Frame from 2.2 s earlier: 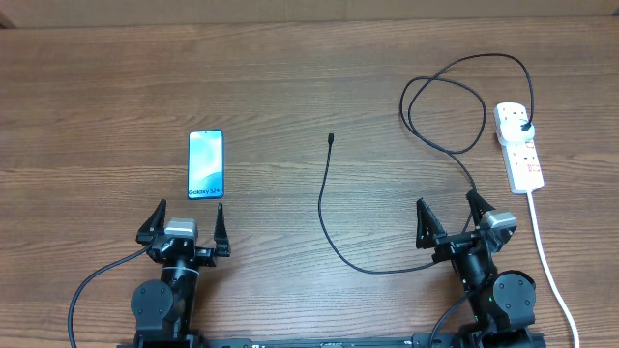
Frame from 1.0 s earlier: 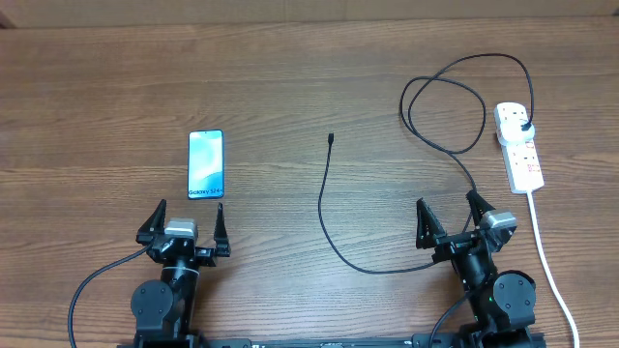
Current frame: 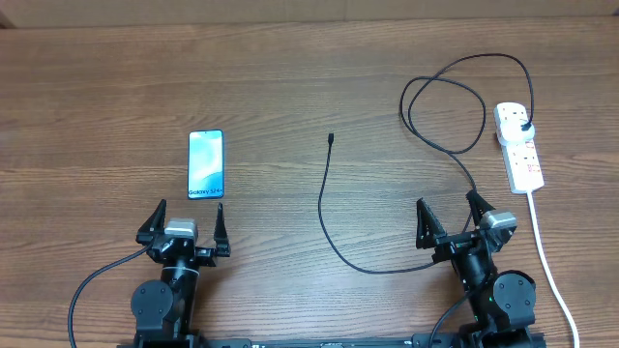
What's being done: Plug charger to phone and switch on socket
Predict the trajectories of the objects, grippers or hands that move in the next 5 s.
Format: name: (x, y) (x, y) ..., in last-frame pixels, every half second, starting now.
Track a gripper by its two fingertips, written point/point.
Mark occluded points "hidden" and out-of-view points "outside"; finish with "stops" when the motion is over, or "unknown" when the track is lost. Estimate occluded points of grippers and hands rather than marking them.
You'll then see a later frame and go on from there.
robot's left gripper: (166, 202)/(219, 206) (166, 202)/(219, 206) (163, 202)/(217, 205) (154, 198)/(211, 201) (160, 194)/(216, 198) (169, 180)/(224, 189) (172, 160)/(226, 166) (183, 118)/(234, 122) (170, 120)/(223, 121) (179, 148)/(223, 147) (181, 157)/(224, 155)

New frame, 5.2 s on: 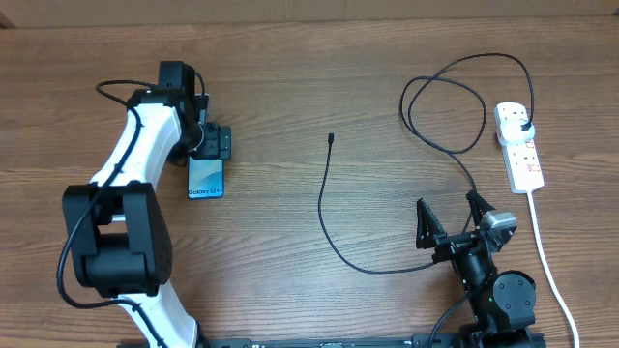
smartphone with blue screen: (206, 164) (206, 164) (206, 164) (206, 164) (207, 164) (213, 167) (227, 164) (249, 152) (276, 151) (288, 151) (288, 150)
robot's left gripper: (183, 155)/(225, 153) (186, 161)/(228, 159) (186, 157)/(228, 152) (188, 163)/(228, 158) (193, 163)/(227, 163) (197, 164)/(228, 160) (209, 155)/(238, 145) (243, 150)/(266, 131) (269, 156)/(290, 133) (279, 156)/(299, 132) (279, 156)/(299, 132)

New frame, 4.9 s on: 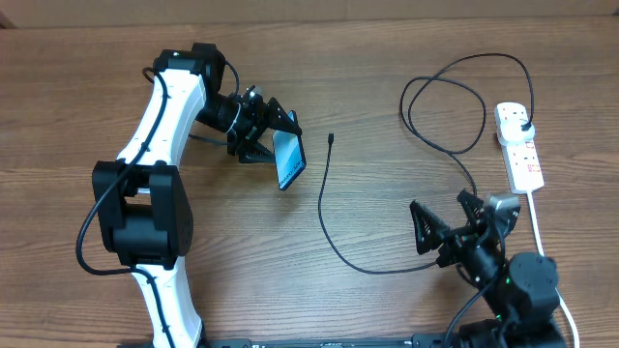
smartphone with blue screen: (288, 151) (288, 149) (288, 144) (258, 130) (246, 124) (254, 125) (267, 128) (277, 125) (258, 141) (257, 143) (272, 143)
robot's left gripper: (279, 156)/(299, 132) (279, 154)/(299, 131) (279, 149)/(299, 127) (249, 133)/(264, 106) (239, 132)/(253, 103) (242, 137)/(257, 108) (260, 137)/(273, 106) (271, 135)/(280, 100) (250, 153)/(267, 124) (248, 155)/(264, 126) (269, 154)/(285, 124)
robot's right gripper: (413, 202)/(457, 188) (407, 184)/(455, 178) (378, 167)/(418, 165) (350, 149)/(373, 154) (336, 147)/(353, 151) (321, 139)/(335, 144) (319, 141)/(332, 148) (319, 141)/(333, 148) (298, 141)/(313, 147) (277, 142)/(290, 149) (275, 140)/(288, 147)

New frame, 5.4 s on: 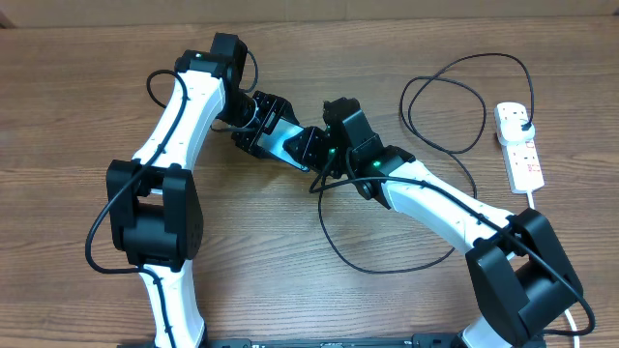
smartphone with blue screen: (283, 142) (283, 142) (286, 141) (306, 146) (364, 108) (360, 77) (347, 58) (347, 51) (345, 49) (328, 56) (261, 93)
robot's left gripper: (279, 154)/(295, 125) (280, 154)/(296, 124) (278, 159)/(299, 119) (277, 158)/(300, 117) (287, 126)/(307, 93) (311, 58)/(318, 30) (337, 47)/(344, 18) (343, 38)/(348, 19) (350, 32)/(352, 25) (350, 27)/(350, 26) (253, 71)/(253, 71)
robot's right gripper: (274, 141)/(284, 146) (277, 141)/(283, 144) (277, 141)/(280, 143) (284, 144)/(284, 144) (360, 106)/(360, 106) (376, 67)/(376, 67) (340, 65)/(340, 65) (329, 57)/(329, 57) (329, 54)/(329, 54) (328, 46)/(328, 65) (339, 112)/(361, 131)

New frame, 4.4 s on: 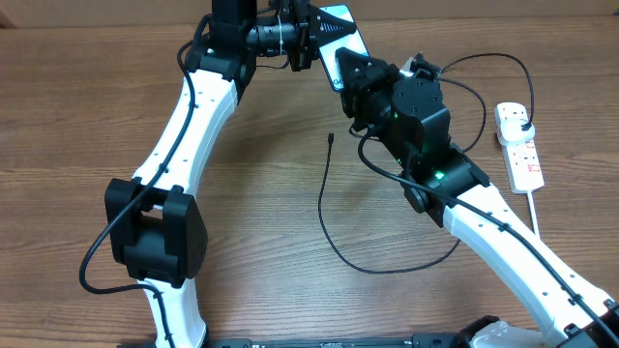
smartphone with blue screen: (341, 48) (274, 85) (232, 110) (230, 112) (230, 111) (230, 111) (230, 111) (230, 111) (243, 109) (263, 103) (276, 90)
robot's left gripper: (351, 28)/(351, 27) (277, 62)/(278, 61) (239, 96)/(240, 96) (241, 96)/(242, 96) (241, 95)/(241, 95) (241, 95)/(241, 95) (241, 95)/(241, 95) (240, 96)/(240, 96) (249, 90)/(249, 89) (285, 84)/(286, 84) (291, 67)/(291, 66)
robot's right gripper: (329, 49)/(328, 60) (336, 100)/(354, 123) (318, 145)/(339, 149) (304, 132)/(320, 135) (308, 142)/(321, 144) (307, 144)/(319, 145) (310, 141)/(313, 142) (315, 137)/(315, 137) (326, 116)/(326, 116) (342, 163)/(342, 163) (314, 178)/(314, 178)

